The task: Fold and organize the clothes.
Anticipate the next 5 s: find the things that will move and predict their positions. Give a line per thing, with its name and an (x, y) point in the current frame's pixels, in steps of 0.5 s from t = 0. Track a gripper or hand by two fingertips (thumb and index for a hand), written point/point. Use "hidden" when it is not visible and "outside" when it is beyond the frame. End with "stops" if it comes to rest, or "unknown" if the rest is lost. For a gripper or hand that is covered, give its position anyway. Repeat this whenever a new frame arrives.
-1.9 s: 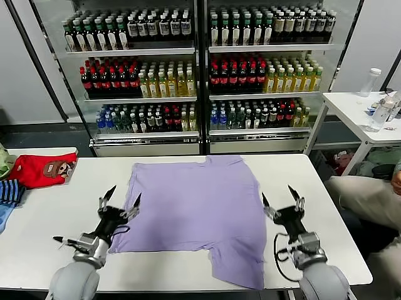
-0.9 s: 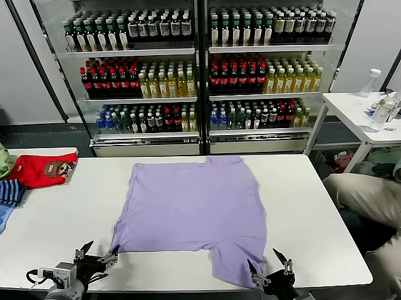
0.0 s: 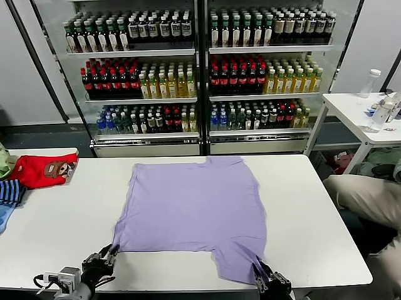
purple T-shirt: (198, 212) (197, 219) (197, 223) (196, 217) (195, 211) stops
human hand on the right: outside outside (395, 202)/(398, 214) (393, 195)/(398, 204) (391, 190)/(396, 200) (390, 188)/(395, 198) (389, 187)/(394, 197) (386, 194)/(392, 205) (383, 200)/(388, 210) (378, 197)/(380, 206) (370, 185)/(370, 195)
robot's left gripper: (111, 250)/(117, 250) (112, 255)/(113, 255) (97, 267)/(98, 267) (108, 245)/(110, 245) (112, 228)/(113, 228) (117, 222)/(118, 222) (119, 220)/(121, 220) (101, 221)/(117, 222) (87, 227)/(114, 227) (98, 235)/(123, 234) (111, 238)/(122, 238)
robot's right gripper: (259, 266)/(256, 267) (275, 257)/(273, 257) (276, 260)/(274, 260) (275, 242)/(273, 242) (266, 229)/(264, 230) (262, 222)/(261, 222) (262, 220)/(258, 221) (276, 221)/(258, 225) (281, 233)/(256, 238) (275, 239)/(255, 242) (263, 242)/(258, 243)

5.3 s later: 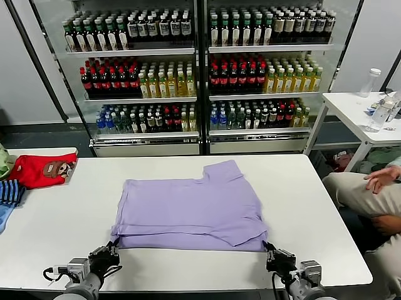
purple T-shirt: (193, 212) (194, 224) (194, 231) (194, 231) (194, 231) (194, 231) (194, 231) (193, 230) (193, 231) (191, 237) (190, 241)
human hand on the right: (365, 179)/(367, 189) (383, 194)/(390, 203) (375, 190)/(380, 196) (368, 184)/(371, 190) (370, 179)/(369, 185) (372, 176)/(369, 182) (372, 179)/(370, 186) (373, 180)/(371, 188) (377, 183)/(376, 191) (386, 192)/(389, 201) (390, 194)/(395, 205)
robot's left gripper: (116, 240)/(119, 240) (111, 258)/(114, 258) (91, 244)/(111, 246) (100, 208)/(126, 212) (106, 193)/(128, 196) (111, 194)/(131, 197) (117, 195)/(132, 197) (126, 196)/(129, 196) (122, 195)/(123, 195) (117, 207)/(119, 207) (116, 216)/(117, 216)
robot's right gripper: (268, 242)/(266, 242) (277, 255)/(274, 255) (283, 228)/(265, 232) (270, 181)/(247, 184) (252, 165)/(232, 166) (243, 171)/(224, 172) (240, 174)/(227, 173) (234, 172)/(232, 172) (241, 172)/(240, 172) (250, 189)/(248, 189) (256, 200)/(255, 200)

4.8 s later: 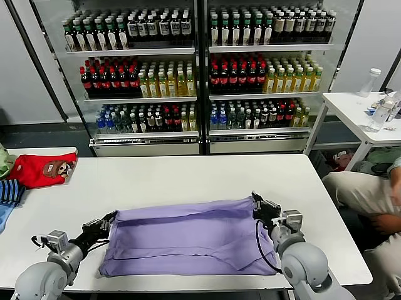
purple T-shirt: (190, 240) (190, 242) (190, 244) (190, 244) (190, 244) (190, 244) (187, 244) (170, 242) (145, 240) (136, 239) (149, 239)
human hand on the right: (392, 197)/(397, 207) (387, 191)/(392, 201) (382, 185)/(388, 195) (381, 181)/(384, 190) (380, 180)/(383, 189) (382, 183)/(385, 192) (384, 184)/(392, 195) (387, 184)/(396, 195) (389, 182)/(397, 192) (389, 184)/(396, 194) (387, 192)/(394, 202)
robot's left gripper: (115, 213)/(117, 213) (117, 222)/(118, 222) (111, 223)/(117, 224) (101, 225)/(121, 228) (99, 234)/(124, 233) (99, 242)/(125, 238) (111, 241)/(122, 239) (107, 239)/(109, 238) (52, 227)/(54, 226) (102, 214)/(104, 214) (162, 217)/(164, 217)
robot's right gripper: (254, 196)/(253, 196) (259, 206)/(257, 206) (263, 216)/(254, 218) (282, 216)/(259, 219) (286, 218)/(260, 222) (286, 220)/(260, 223) (286, 221)/(261, 225) (286, 222)/(260, 226) (286, 220)/(260, 224) stops

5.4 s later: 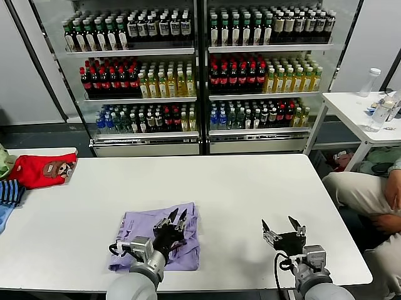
purple T-shirt: (159, 239) (159, 239) (159, 239) (159, 239) (153, 239) (117, 234) (69, 228) (99, 232) (130, 236) (155, 240) (155, 240)
human hand on the right: (386, 199)/(393, 209) (386, 198)/(392, 208) (384, 193)/(389, 202) (381, 185)/(386, 192) (376, 180)/(383, 185) (380, 185)/(384, 190) (385, 189)/(392, 191) (382, 192)/(387, 196) (378, 194)/(382, 200) (375, 197)/(378, 205) (375, 197)/(378, 205)
robot's left gripper: (176, 211)/(186, 212) (132, 212)/(156, 214) (102, 235)/(127, 234) (113, 239)/(129, 238) (124, 239)/(126, 239) (78, 222)/(80, 222) (49, 204)/(51, 204) (158, 214)/(161, 215) (155, 191)/(173, 193) (104, 187)/(133, 192) (96, 189)/(126, 195)
robot's right gripper: (288, 218)/(262, 222) (286, 213)/(260, 217) (286, 213)/(260, 217) (286, 212)/(260, 216) (285, 212)/(259, 216) (286, 207)/(260, 211) (286, 204)/(259, 209) (288, 207)/(262, 212) (284, 204)/(258, 209) (233, 222)/(209, 227) (205, 237)/(182, 242)

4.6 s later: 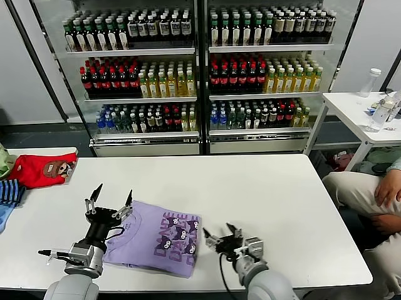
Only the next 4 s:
purple T-shirt: (155, 240) (155, 240) (155, 239) (195, 223) (204, 222) stops
human hand on the left: (372, 217)/(372, 224) (372, 217)/(372, 224) (372, 217)/(372, 224) (372, 217)/(372, 224) (374, 210)/(374, 217) (382, 203)/(381, 209) (389, 200)/(388, 208) stops
human hand on the right: (375, 197)/(378, 206) (375, 197)/(378, 204) (375, 197)/(378, 204) (375, 197)/(378, 204) (383, 200)/(387, 207) (387, 196)/(392, 204) (392, 194)/(397, 202) (392, 192)/(397, 199) (392, 191)/(397, 198)
robot's left gripper: (101, 187)/(130, 192) (95, 190)/(125, 195) (94, 193)/(123, 198) (90, 193)/(119, 198) (96, 194)/(124, 199) (105, 188)/(132, 194) (110, 181)/(137, 186) (111, 178)/(137, 183) (114, 173)/(140, 178)
robot's right gripper: (224, 227)/(201, 232) (201, 239)/(180, 244) (188, 240)/(181, 241) (222, 205)/(220, 205) (245, 203)/(238, 204) (277, 184)/(255, 187) (287, 168)/(262, 173) (288, 161)/(263, 167) (290, 162)/(265, 168)

